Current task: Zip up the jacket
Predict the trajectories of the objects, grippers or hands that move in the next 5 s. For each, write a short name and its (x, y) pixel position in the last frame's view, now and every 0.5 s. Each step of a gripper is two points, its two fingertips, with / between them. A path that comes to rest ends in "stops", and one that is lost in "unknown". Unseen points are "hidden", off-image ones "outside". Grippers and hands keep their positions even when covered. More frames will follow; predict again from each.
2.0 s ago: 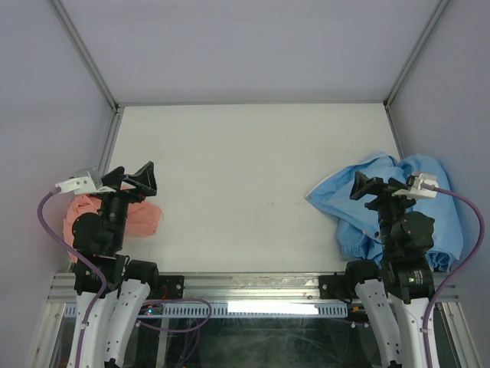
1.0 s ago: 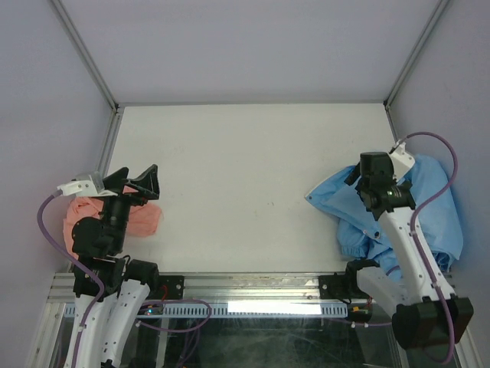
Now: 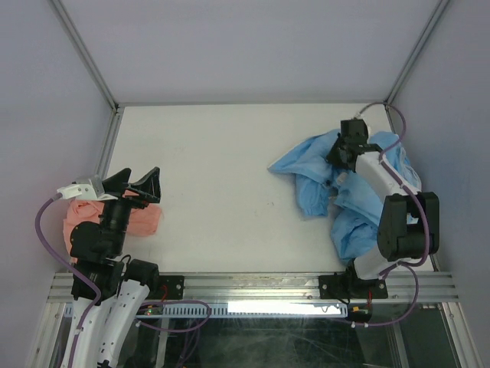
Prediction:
light blue zip jacket: (354, 186) (267, 158) (245, 178) (245, 178) (245, 178) (237, 161) (226, 118) (231, 143) (234, 167) stops
robot's left gripper: (129, 168)/(156, 166) (136, 165)/(163, 164) (166, 182)/(186, 171) (165, 180)/(187, 167) (176, 169)/(196, 162) (187, 155)/(187, 155) (157, 73)/(157, 73) (210, 145)/(212, 144) (234, 205)/(249, 207) (205, 149)/(228, 148) (187, 130)/(210, 123)
robot's right gripper: (328, 160)/(328, 160) (251, 136)/(253, 136) (261, 154)/(279, 154) (314, 151)/(330, 159) (303, 155)/(315, 165) (297, 143)/(297, 143) (335, 58)/(335, 58) (292, 134)/(292, 134) (276, 202)/(289, 196) (309, 146)/(327, 152) (300, 128)/(313, 138)

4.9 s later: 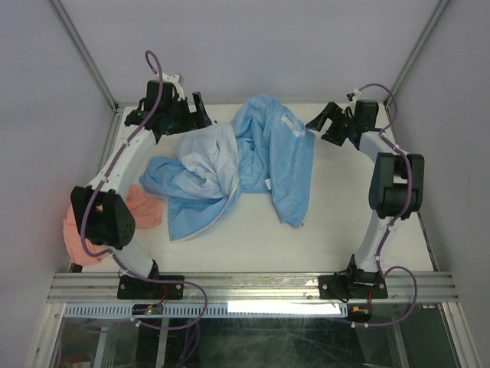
light blue zip jacket: (234, 167) (234, 166) (277, 122) (252, 143) (255, 117) (254, 139) (250, 180) (250, 180) (250, 180) (249, 172) (249, 164)
robot's left gripper: (188, 129)/(212, 123) (205, 142)/(213, 140) (200, 111)/(200, 110) (181, 89)/(181, 89) (186, 79)/(186, 79) (183, 51)/(183, 51) (204, 106)/(207, 105) (200, 123)/(217, 117) (266, 186)/(283, 190) (253, 176)/(268, 178) (247, 173)/(263, 174)
robot's right gripper: (307, 126)/(321, 136) (288, 129)/(289, 130) (347, 75)/(348, 75) (337, 83)/(337, 83) (352, 80)/(352, 80) (380, 53)/(380, 53) (290, 116)/(293, 114) (289, 143)/(310, 137) (308, 187)/(329, 185) (307, 186)/(327, 185) (326, 175)/(329, 175)

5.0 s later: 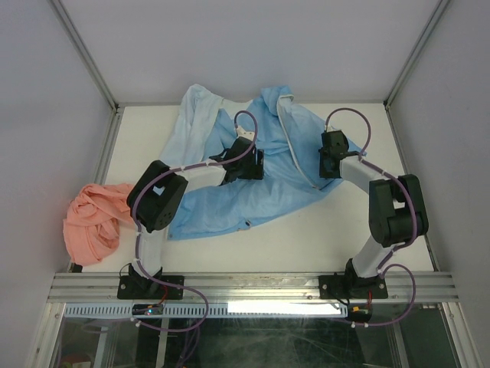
light blue zip jacket: (249, 164) (248, 164) (246, 163) (240, 154) (242, 159) (240, 161) (240, 161) (239, 162) (238, 161) stops
robot's left gripper: (246, 173)/(262, 173) (246, 172)/(261, 173) (246, 172)/(261, 173) (249, 157)/(265, 156) (241, 173)/(258, 172) (259, 205)/(273, 203) (276, 204)/(278, 203) (276, 201)/(276, 201) (273, 199)/(274, 199) (273, 198)/(274, 199) (273, 194)/(274, 194)
robot's right gripper: (326, 174)/(329, 174) (313, 174)/(331, 174) (317, 176)/(317, 176) (309, 163)/(309, 163) (293, 215)/(293, 215) (283, 206)/(283, 206) (281, 209)/(281, 209) (284, 211)/(288, 211) (269, 214)/(279, 210) (265, 214)/(271, 212) (265, 209)/(265, 209)

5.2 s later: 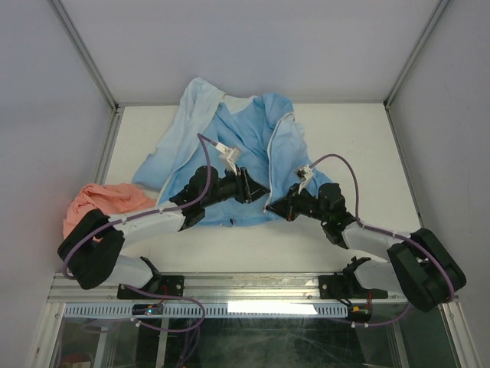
robot's left gripper: (265, 188)/(270, 189) (262, 197)/(266, 198) (261, 205)/(265, 206) (255, 204)/(260, 207) (263, 208)/(264, 209) (244, 216)/(252, 218) (171, 194)/(187, 189) (147, 197)/(163, 191) (170, 190)/(170, 190) (241, 208)/(242, 208) (247, 219)/(261, 218)

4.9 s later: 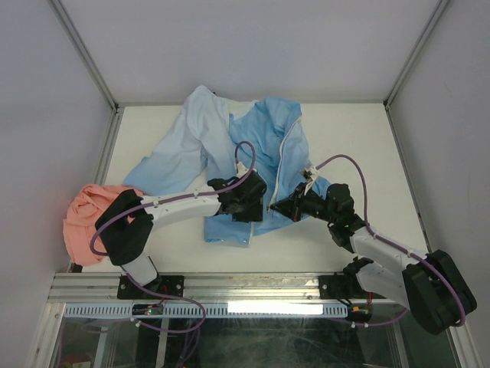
robot's left gripper: (249, 220)/(261, 220) (235, 235)/(250, 236) (234, 240)/(242, 241) (242, 235)/(242, 235) (242, 204)/(243, 204) (252, 197)/(252, 197) (255, 195)/(255, 196) (257, 198)/(257, 198) stops

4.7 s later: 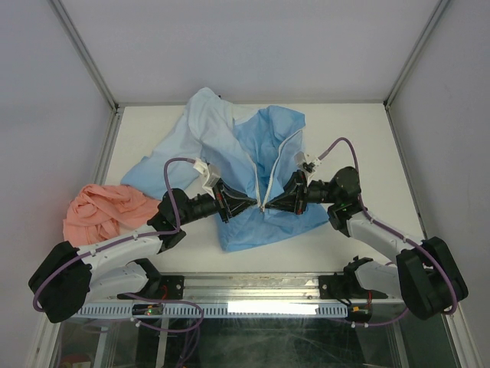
robot's left gripper: (257, 199)/(257, 200) (257, 200)/(257, 201) (259, 198)/(260, 198) (262, 208)/(263, 208) (260, 216)/(260, 216) (259, 216)/(259, 216) (259, 217)/(259, 217) (258, 217)/(259, 217) (257, 216)/(257, 216) (247, 216)/(247, 216) (243, 221)/(243, 221)
robot's right gripper: (264, 203)/(264, 203) (264, 200)/(264, 200) (263, 195)/(263, 195) (264, 187)/(268, 185) (265, 200)/(272, 186) (260, 228)/(261, 213) (258, 220)/(259, 215) (257, 220)/(257, 217) (257, 211)/(257, 211) (246, 207)/(246, 207) (248, 177)/(248, 177)

